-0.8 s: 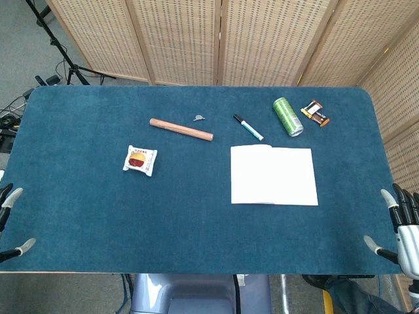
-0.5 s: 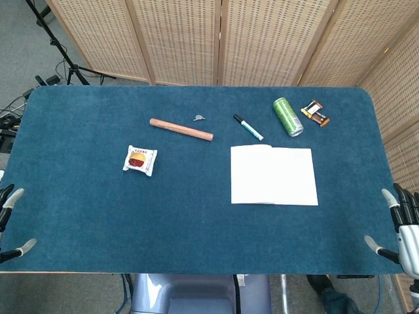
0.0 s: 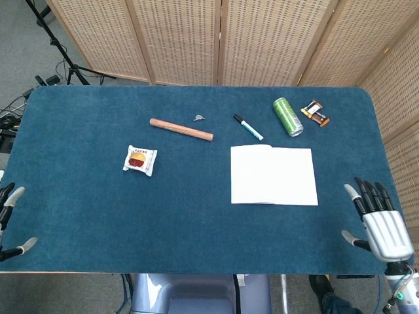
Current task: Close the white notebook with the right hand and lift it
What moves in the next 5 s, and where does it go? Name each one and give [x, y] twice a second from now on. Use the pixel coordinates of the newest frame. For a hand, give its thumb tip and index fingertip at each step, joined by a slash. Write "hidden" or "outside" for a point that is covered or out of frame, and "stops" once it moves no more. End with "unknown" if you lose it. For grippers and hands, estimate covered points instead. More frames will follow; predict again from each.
white notebook with yellow-striped cover: [274, 175] [274, 175] [274, 175] [274, 175] [274, 175] [272, 172] [272, 171] [277, 172] [284, 169] [291, 168] [296, 170]
left robot hand: [36, 238]/[24, 188] [34, 236]/[20, 185] [30, 234]/[14, 183] [28, 234]/[12, 183] [27, 234]/[10, 182] [28, 234]/[11, 182] [28, 234]/[11, 183] [29, 237]/[12, 185] [31, 238]/[15, 187] stops
right robot hand: [342, 232]/[345, 185] [288, 218]/[274, 179] [261, 206]/[245, 176] [253, 200]/[239, 174] [251, 198]/[239, 173] [252, 196]/[242, 174] [253, 193]/[247, 175] [261, 189]/[257, 174] [277, 183]/[268, 172] [292, 178]/[296, 163] [310, 173]/[332, 145]

